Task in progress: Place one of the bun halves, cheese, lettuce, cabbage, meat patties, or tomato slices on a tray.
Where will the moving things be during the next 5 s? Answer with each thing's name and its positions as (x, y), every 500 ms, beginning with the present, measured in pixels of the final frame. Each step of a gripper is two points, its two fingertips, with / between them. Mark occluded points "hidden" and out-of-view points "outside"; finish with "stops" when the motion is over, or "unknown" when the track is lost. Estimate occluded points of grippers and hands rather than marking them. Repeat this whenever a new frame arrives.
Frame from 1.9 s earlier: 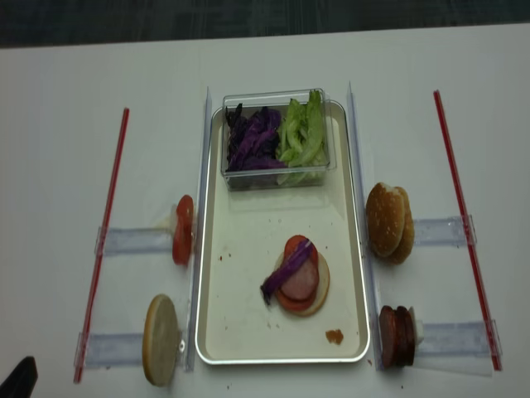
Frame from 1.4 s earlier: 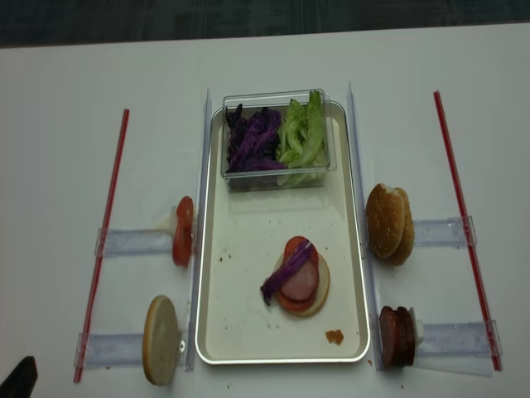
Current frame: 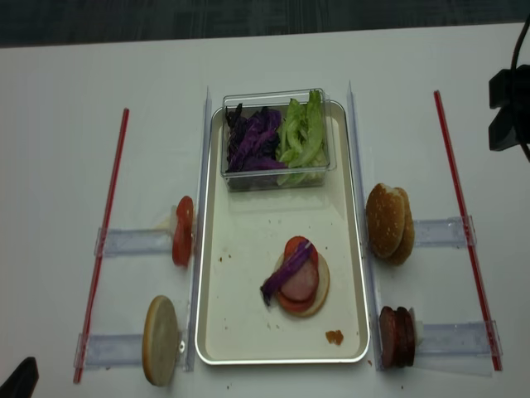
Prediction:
right gripper: (492, 149)/(528, 151) (464, 158)/(507, 161) (436, 167)/(483, 170) (417, 173)/(465, 177) (402, 178)/(447, 183) (386, 183)/(430, 188) (378, 193)/(420, 200) (367, 207)/(409, 210) (358, 213)/(403, 213) (355, 216)/(399, 213) (364, 217)/(394, 213)

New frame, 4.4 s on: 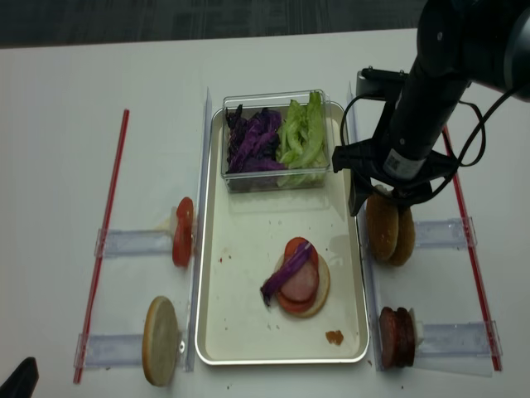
sesame top bun half: (383, 224) (381, 224) (379, 224) (379, 223) (379, 222) (378, 218) (375, 209) (364, 209) (347, 209) (331, 205) (314, 206)
right gripper: (353, 216)/(401, 212) (361, 217)/(396, 213) (368, 217)/(392, 214) (368, 216)/(391, 213) (368, 215)/(391, 212) (366, 211)/(390, 207) (363, 201)/(387, 198) (353, 200)/(376, 196) (337, 199)/(360, 196) (322, 195)/(345, 192) (305, 197)/(329, 196)

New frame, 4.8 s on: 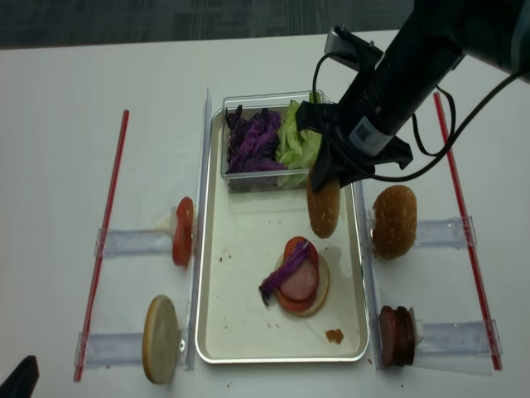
sesame top bun half: (323, 201) (300, 213) (290, 237) (292, 245) (294, 252) (294, 259) (294, 261) (295, 262) (297, 263) stops
right gripper: (314, 191)/(337, 188) (293, 205)/(317, 207) (284, 229)/(310, 233) (286, 237)/(312, 242) (288, 244)/(314, 248) (289, 250)/(315, 254) (291, 252)/(316, 256) (293, 253)/(317, 258) (294, 255)/(319, 261) (294, 255)/(321, 263) (293, 255)/(325, 267)

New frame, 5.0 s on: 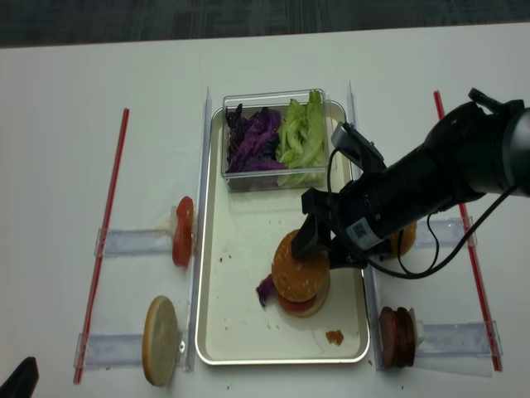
right gripper: (293, 255)/(325, 267) (301, 250)/(328, 261) (308, 248)/(336, 257) (316, 230)/(347, 238) (343, 193)/(377, 196) (358, 170)/(395, 169) (371, 159)/(409, 155) (416, 157)/(455, 156) (456, 152)/(496, 153) (468, 158)/(510, 158) (491, 195)/(526, 195)

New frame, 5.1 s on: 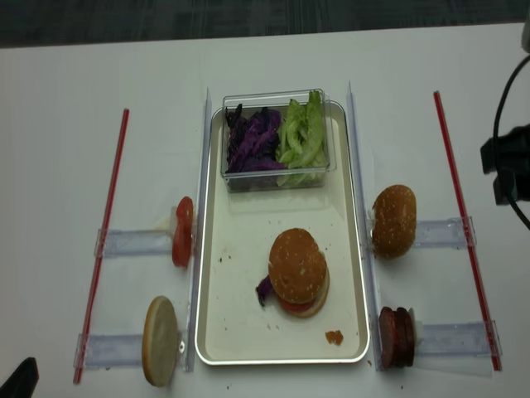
right gripper: (498, 205)/(528, 205) (528, 290)/(528, 290) outside outside outside outside outside outside outside outside outside

